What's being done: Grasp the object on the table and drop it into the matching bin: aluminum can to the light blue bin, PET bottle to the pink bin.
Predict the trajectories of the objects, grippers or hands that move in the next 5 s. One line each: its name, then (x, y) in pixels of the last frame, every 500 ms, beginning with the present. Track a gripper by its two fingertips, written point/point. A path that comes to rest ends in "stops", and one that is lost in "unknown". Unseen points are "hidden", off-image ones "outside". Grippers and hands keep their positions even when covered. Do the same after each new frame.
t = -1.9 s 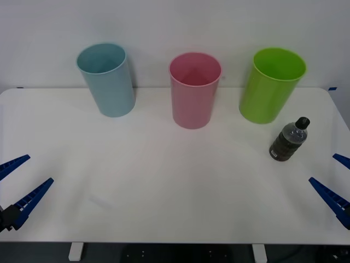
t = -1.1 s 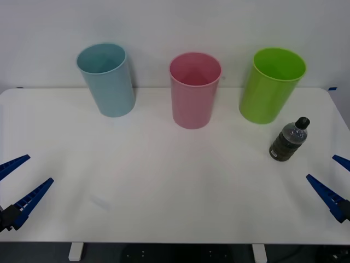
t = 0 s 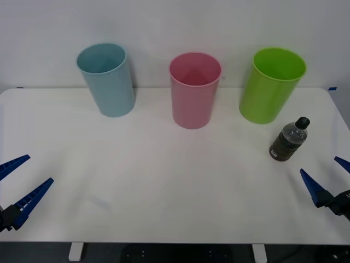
PET bottle with black cap: (289, 140) (289, 140) (289, 140) (289, 140) (289, 140) (290, 140) (291, 140) (292, 136) (291, 125) (290, 105) (289, 77)
robot's right gripper: (304, 170)/(335, 159) (293, 164)/(322, 155) (282, 157)/(310, 148) (274, 147)/(300, 139) (271, 142)/(297, 134) (279, 140)/(288, 137) (281, 139)/(286, 137) (283, 137)/(288, 135) (279, 126)/(284, 125) (275, 108)/(280, 106) (274, 77)/(279, 75)

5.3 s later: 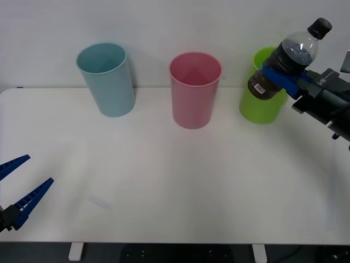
PET bottle with black cap: (286, 61) (267, 45) (241, 37) (220, 35) (203, 35) (199, 80) (195, 84) (192, 97) hidden hidden (191, 98)
robot's right gripper: (268, 64)/(273, 62) (251, 48)/(256, 45) (228, 39)/(234, 37) (203, 37)/(208, 35) (192, 37)/(197, 34) (184, 41)/(206, 31) (193, 43)/(219, 32) (215, 63)/(241, 48) (239, 94)/(265, 75) (261, 123)/(286, 101) (277, 151)/(300, 127)

